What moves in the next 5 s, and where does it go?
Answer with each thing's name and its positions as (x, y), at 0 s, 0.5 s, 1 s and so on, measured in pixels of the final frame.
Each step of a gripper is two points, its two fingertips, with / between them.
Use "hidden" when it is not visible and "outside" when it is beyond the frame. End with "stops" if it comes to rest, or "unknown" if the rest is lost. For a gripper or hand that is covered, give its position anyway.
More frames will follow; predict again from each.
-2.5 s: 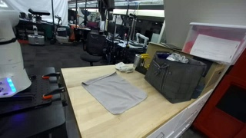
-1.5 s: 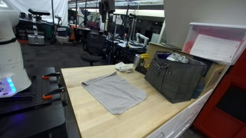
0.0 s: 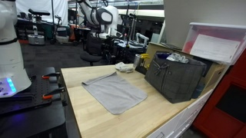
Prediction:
gripper: (111, 60)/(104, 57) (110, 68)/(103, 65) (107, 74)/(101, 70) (104, 78)/(98, 73) (103, 78)/(97, 73) (101, 79)/(98, 77) (100, 79)/(100, 78) (103, 73)/(103, 73) (104, 69)/(104, 69) (105, 70)/(105, 69) (111, 72)/(110, 72)

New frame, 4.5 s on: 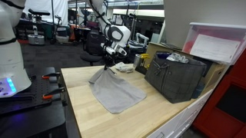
gray towel: (115, 91) (117, 92) (118, 94) (119, 95) (119, 96) stops
gripper: (105, 70)/(105, 69) (111, 73)/(111, 72) (117, 76)/(116, 76) (119, 80)/(118, 79) (125, 82)/(124, 82) (132, 79)/(127, 77) (119, 74)/(115, 70) (107, 79)/(106, 73) (103, 82)/(105, 76) (103, 87)/(105, 80) (105, 91)/(108, 83)

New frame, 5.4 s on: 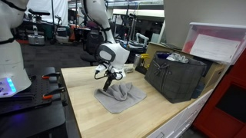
gripper: (105, 91)/(109, 84) (105, 93)/(110, 86) (107, 92)/(111, 87) (110, 89)/(111, 88) (112, 88)/(112, 88) (113, 85)/(113, 85) (113, 84)/(113, 84) (116, 84)/(116, 84) (116, 89)/(116, 89) (119, 94)/(115, 94) (125, 81)/(118, 80)

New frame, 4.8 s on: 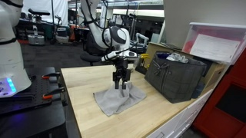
gripper: (124, 89)/(117, 89) (126, 74)/(120, 71) (128, 74)/(121, 71) (132, 81)/(124, 76) (131, 85)/(124, 80) (129, 88)/(125, 85) (126, 85)/(126, 85) (131, 81)/(131, 81) (140, 78)/(140, 78) (147, 78)/(146, 77) (151, 72)/(147, 72)

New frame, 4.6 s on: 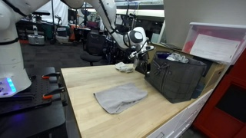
gray towel: (120, 97) (120, 97) (120, 97) (120, 97) (120, 97) (120, 97) (119, 97) (117, 93) (113, 88) (106, 87) (103, 86)
gripper: (149, 77)/(147, 77) (149, 71)/(145, 70) (133, 75)/(131, 71) (127, 83)/(126, 77) (126, 87)/(124, 80) (127, 86)/(123, 80) (127, 86)/(124, 83) (123, 83)/(123, 83) (108, 75)/(108, 75) (95, 71)/(94, 71) (90, 61)/(85, 57)

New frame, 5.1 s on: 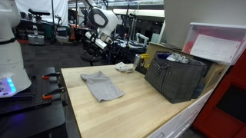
gripper: (92, 60)/(86, 55) (104, 67)/(97, 59) (111, 79)/(106, 71) (113, 88)/(109, 79) (115, 91)/(110, 82) (118, 91)/(113, 83) (114, 103)/(110, 93) (109, 103)/(106, 92) (106, 98)/(105, 88) (105, 97)/(104, 92) (112, 99)/(112, 98)

